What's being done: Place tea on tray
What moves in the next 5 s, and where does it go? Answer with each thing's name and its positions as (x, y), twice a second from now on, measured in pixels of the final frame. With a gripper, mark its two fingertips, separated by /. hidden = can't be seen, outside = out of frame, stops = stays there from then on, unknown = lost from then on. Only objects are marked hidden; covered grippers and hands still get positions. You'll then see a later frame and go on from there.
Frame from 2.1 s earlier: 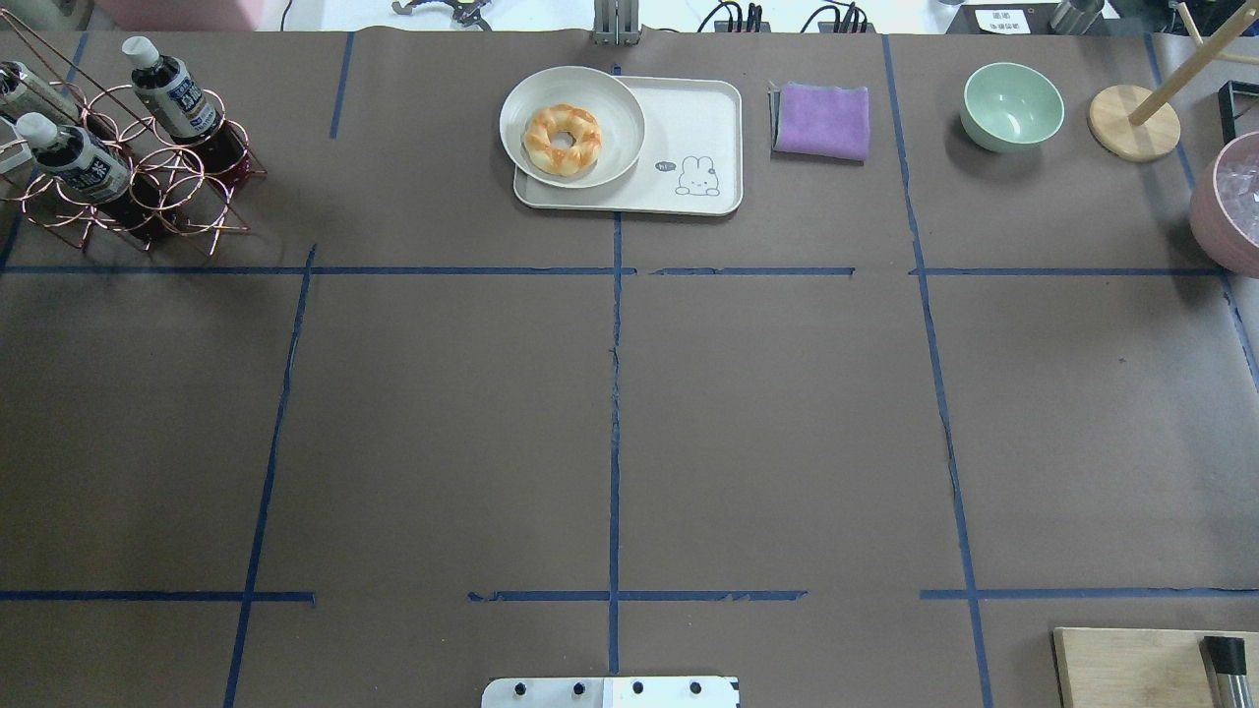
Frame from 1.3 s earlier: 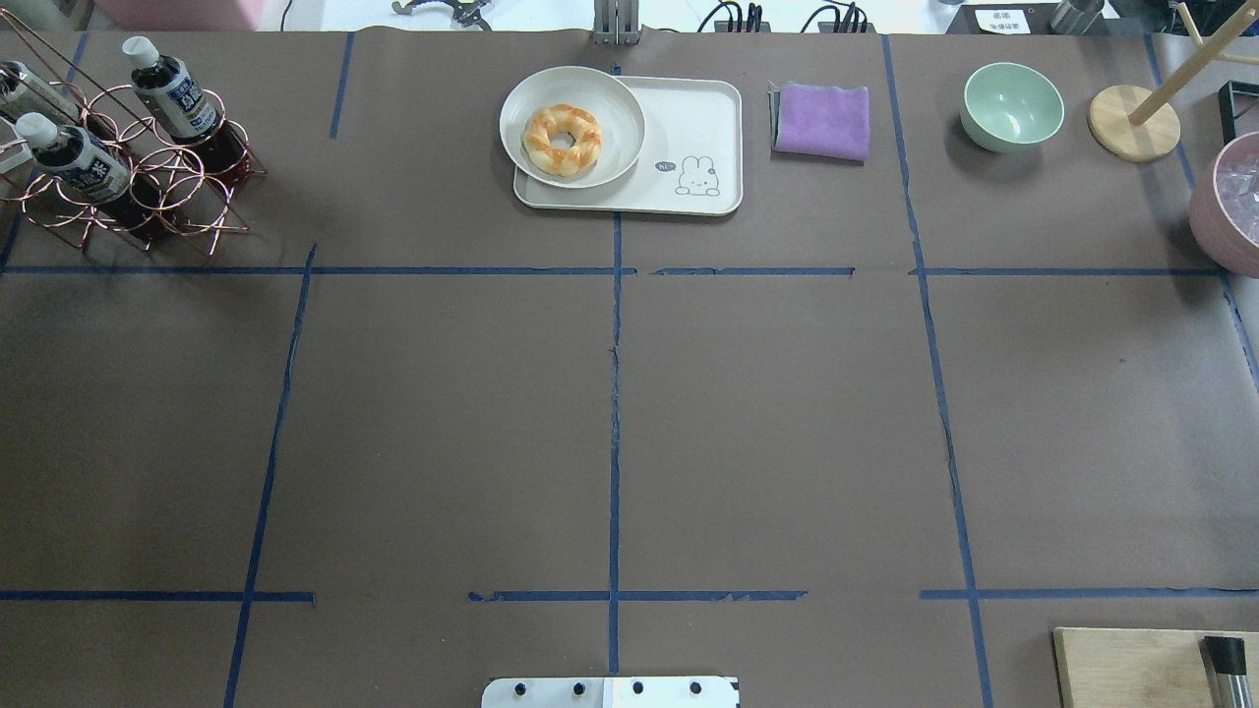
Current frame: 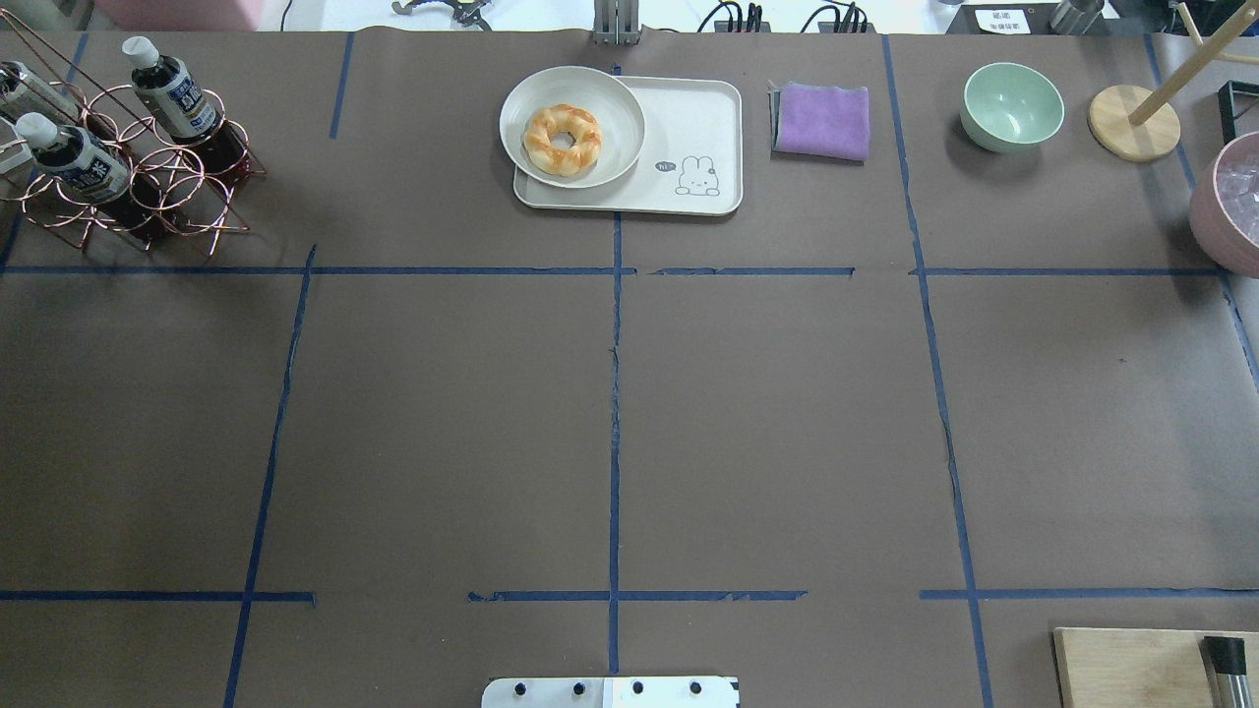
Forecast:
robot's left gripper: outside outside outside outside outside outside outside outside outside outside/(59, 146) outside/(73, 140)

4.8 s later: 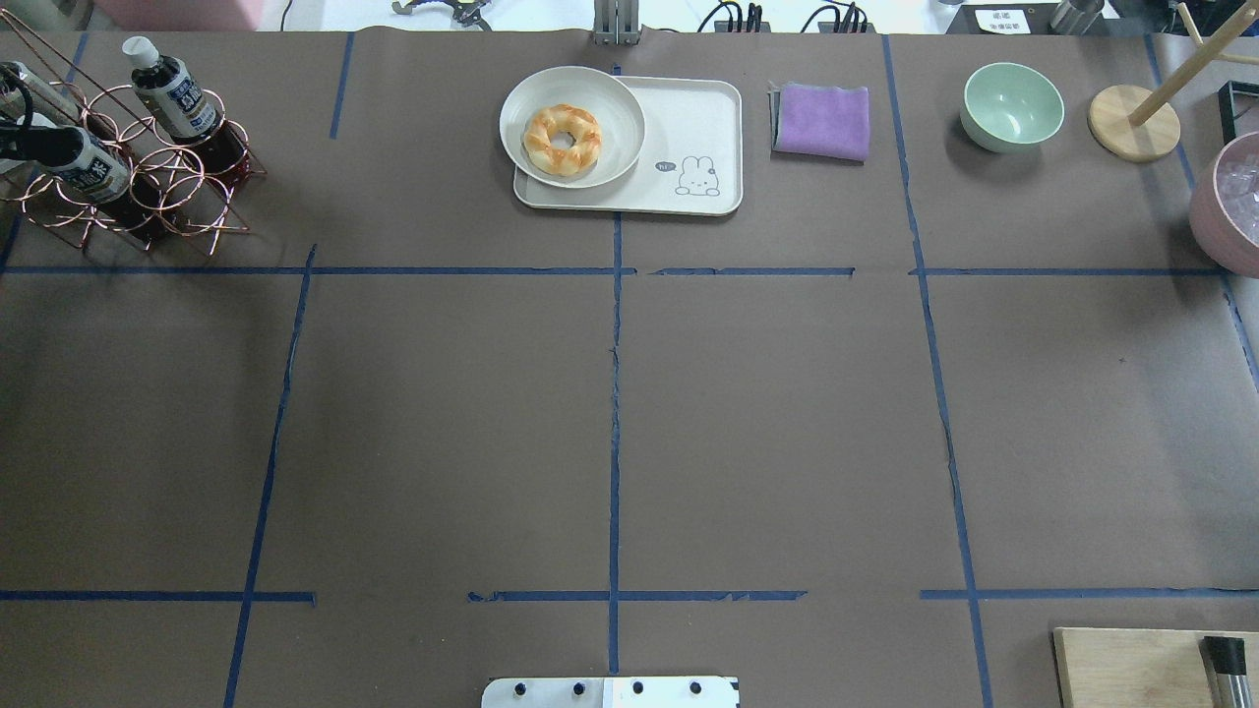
tea bottle with white cap: (98, 181) (98, 181) (98, 181) (97, 170) (74, 166) (48, 161) (26, 159) (91, 207) (319, 257) hidden hidden
robot's left gripper: outside/(70, 142) (6, 131)/(77, 137) (20, 129)/(74, 134) (34, 122)/(64, 125) outside outside outside outside (244, 170)/(280, 169) (461, 239)/(496, 236) (559, 248)/(592, 244)

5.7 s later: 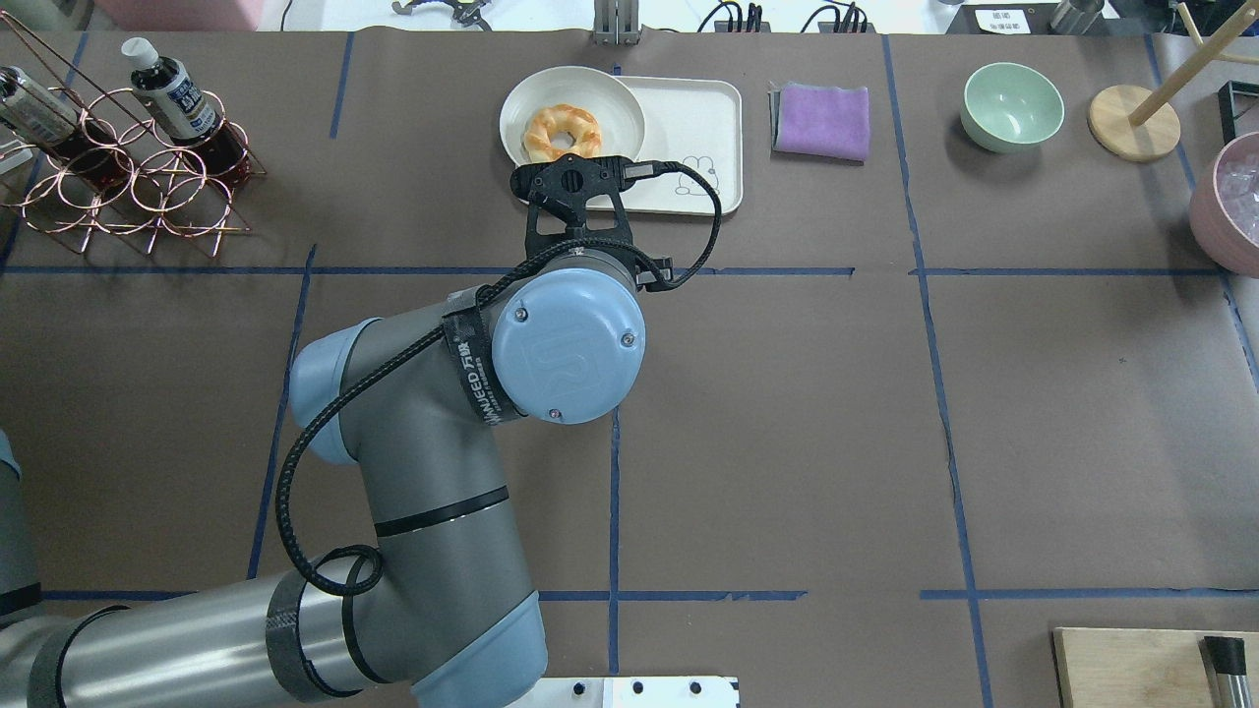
robot's left gripper: (580, 259)/(613, 255) (557, 266)/(644, 257) (539, 247)/(636, 237) (364, 216)/(463, 216) (161, 225)/(264, 241) outside/(38, 273) outside outside outside stops
robot's right gripper: outside outside outside outside (1058, 162)/(1144, 169) (838, 211)/(932, 226) (677, 293)/(779, 301) (579, 320)/(676, 325) (572, 292)/(664, 295) (578, 275)/(663, 276) (590, 275)/(659, 275)

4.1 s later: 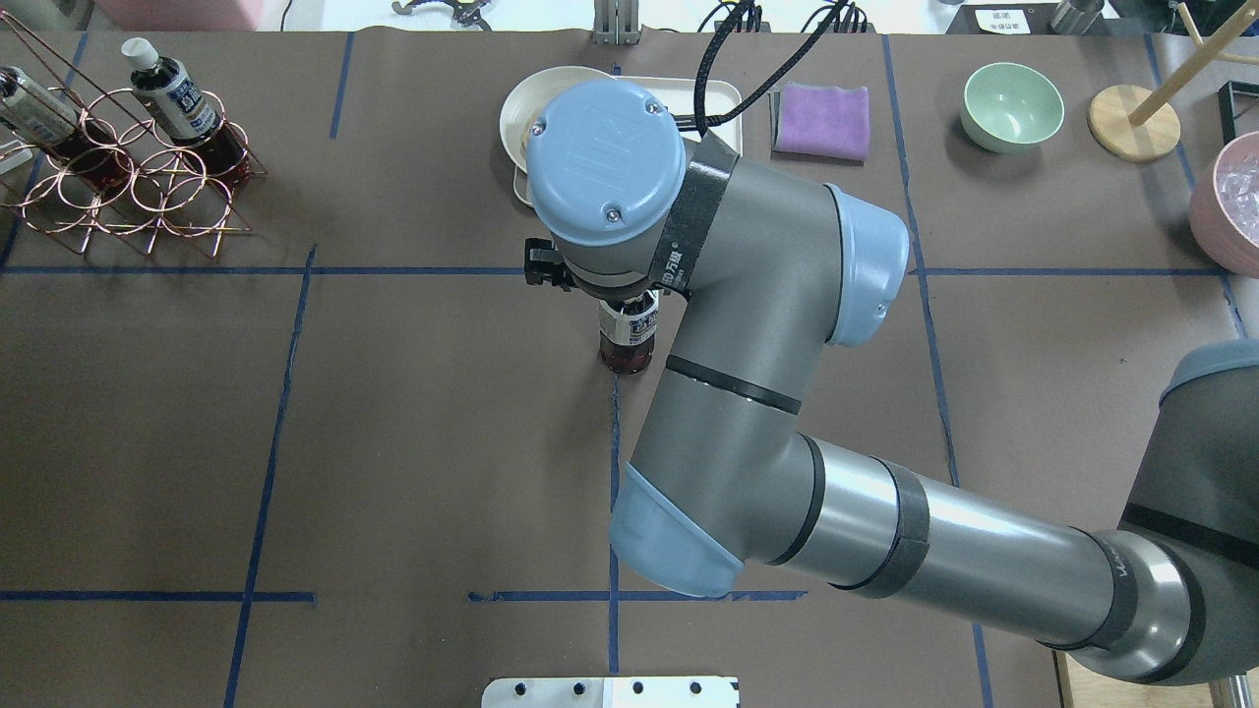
tea bottle with white cap: (627, 321) (627, 321) (627, 321) (627, 321) (627, 310) (659, 213) (689, 125) (701, 92) stops
robot's right gripper: (572, 283)/(662, 285) (580, 275)/(663, 276) (593, 275)/(658, 275) (600, 275)/(654, 276) (612, 270)/(643, 271) (642, 177)/(675, 178) (678, 45)/(710, 45) (707, 21)/(736, 21) (713, 31)/(740, 31) (706, 34)/(733, 34) (698, 43)/(725, 43)

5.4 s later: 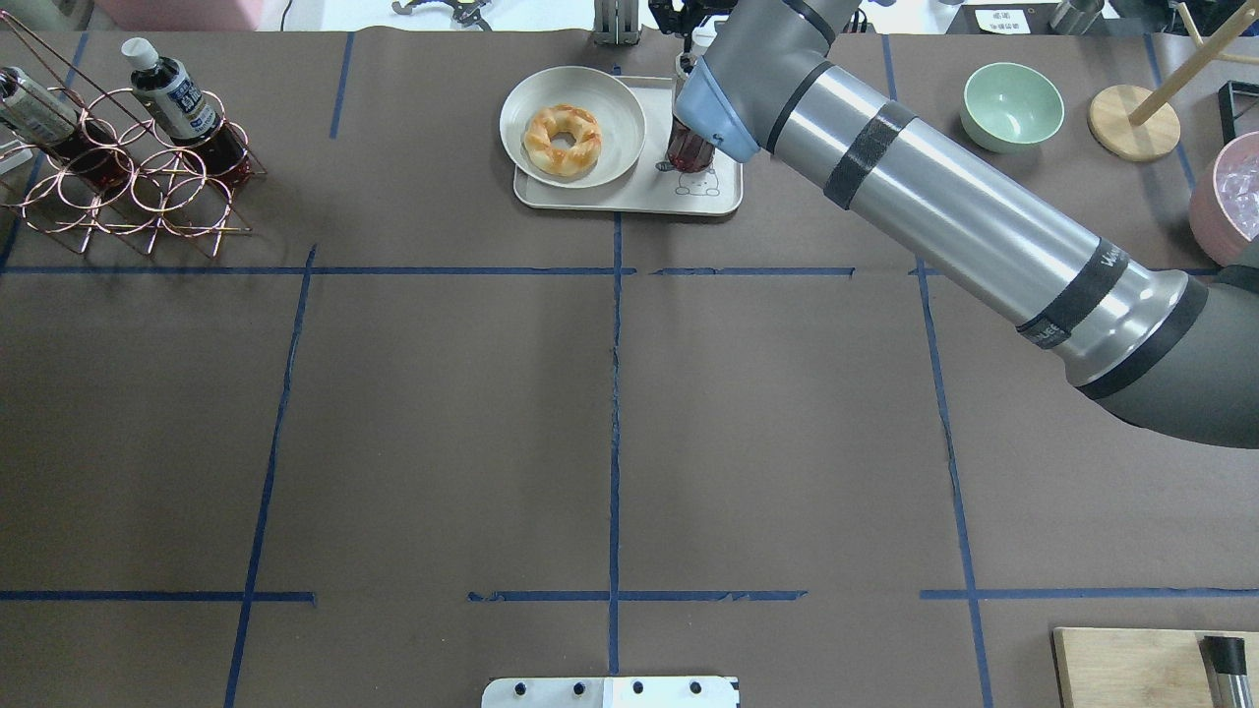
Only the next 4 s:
robot's right gripper: (692, 46)/(727, 45) (665, 23)/(743, 20) (745, 73)/(832, 72) (983, 201)/(1071, 185) (1237, 244)/outside outside outside outside outside

